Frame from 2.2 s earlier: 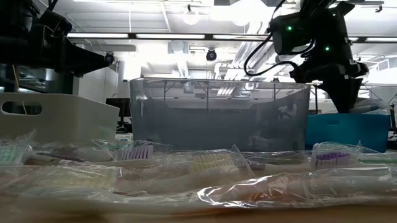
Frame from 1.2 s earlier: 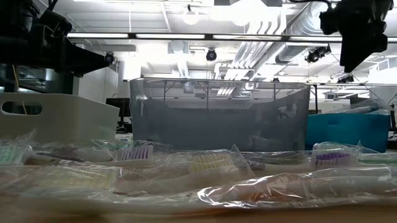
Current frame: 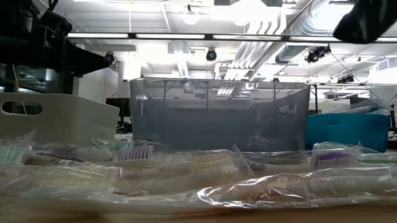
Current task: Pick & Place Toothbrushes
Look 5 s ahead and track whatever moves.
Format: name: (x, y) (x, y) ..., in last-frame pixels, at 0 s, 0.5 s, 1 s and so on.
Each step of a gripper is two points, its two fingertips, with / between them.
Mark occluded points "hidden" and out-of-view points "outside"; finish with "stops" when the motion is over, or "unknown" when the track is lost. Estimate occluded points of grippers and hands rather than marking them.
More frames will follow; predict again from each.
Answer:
wrapped green toothbrush: (390, 159) (390, 159) (390, 159) (390, 159) (391, 158) (393, 151) (377, 110) (290, 41) (251, 47) (235, 61) (233, 110)
robot's right gripper: (390, 25)/(374, 41) outside outside outside outside/(395, 170) outside outside (278, 27)/(278, 28) (223, 37)/(223, 38) (219, 57)/(219, 58) (215, 51)/(218, 63)

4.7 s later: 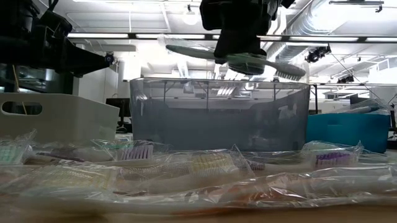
wrapped green toothbrush: (236, 60) (231, 144) stops
wrapped green toothbrush: (373, 155) (373, 155) (373, 155) (373, 155) (373, 155) (373, 155) (375, 155) (395, 158) (329, 19) (290, 45) (251, 70)
robot's right gripper: (217, 55)/(218, 58) (213, 50)/(219, 66) (275, 34)/(282, 52) outside/(394, 62) outside outside/(395, 154) outside outside (293, 7)/(293, 8) (219, 36)/(219, 36) (205, 61)/(205, 61)

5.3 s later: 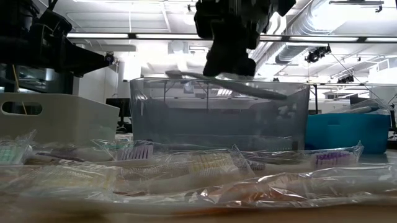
wrapped green toothbrush: (227, 85) (241, 80) (240, 104) (234, 135) (233, 141) stops
robot's left gripper: (108, 64)/(102, 59) (108, 64)/(102, 59) (107, 52)/(100, 48) (107, 45)/(100, 40) (106, 51)/(99, 47) (102, 69)/(95, 66) stops
robot's right gripper: (206, 72)/(206, 72) (216, 68)/(216, 69) (217, 51)/(218, 70) (220, 29)/(223, 42) (261, 71)/(266, 74) (277, 95)/(280, 97) (272, 98)/(275, 101) (269, 113)/(270, 117) (273, 136)/(272, 137) (274, 146)/(274, 146) (272, 136)/(272, 136)

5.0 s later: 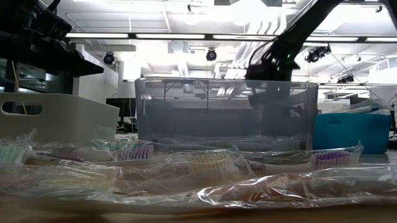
wrapped gray toothbrush: hidden hidden (250, 75) (230, 88) (214, 100) (209, 107) hidden hidden hidden hidden hidden
robot's right gripper: (272, 136)/(272, 136) (257, 96)/(257, 96) (236, 67)/(236, 67) (214, 78)/(214, 78) (199, 98)/(199, 98) (199, 100)/(199, 101) (206, 87)/(211, 93) (256, 107)/(260, 109) (272, 132)/(272, 132) (279, 142)/(277, 141) (277, 142)/(277, 142)

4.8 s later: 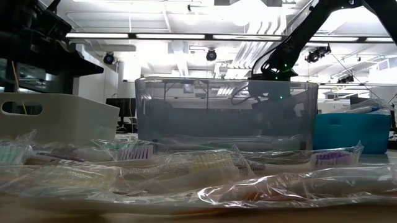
wrapped gray toothbrush: hidden hidden hidden hidden hidden hidden (257, 82) (233, 76) (220, 87) (213, 103) hidden
robot's right gripper: (278, 142)/(278, 142) (275, 135)/(275, 135) (282, 134)/(282, 134) (287, 143)/(288, 142) (284, 146)/(284, 146) (273, 110)/(273, 110) (254, 80)/(254, 80) (226, 72)/(226, 73) (206, 79)/(206, 79) (210, 102)/(211, 102) (209, 105)/(212, 109)

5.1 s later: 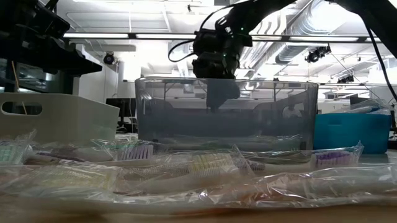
wrapped gray toothbrush: hidden hidden hidden hidden hidden hidden hidden hidden hidden (249, 82) (226, 79)
robot's right gripper: (208, 104)/(211, 109) (214, 85)/(218, 91) (256, 107)/(261, 109) (280, 128)/(286, 128) (286, 133)/(291, 132) (284, 145)/(289, 144) (284, 145)/(287, 145) (286, 145)/(287, 145) (280, 116)/(281, 116) (249, 80)/(249, 80) (216, 92)/(216, 93)

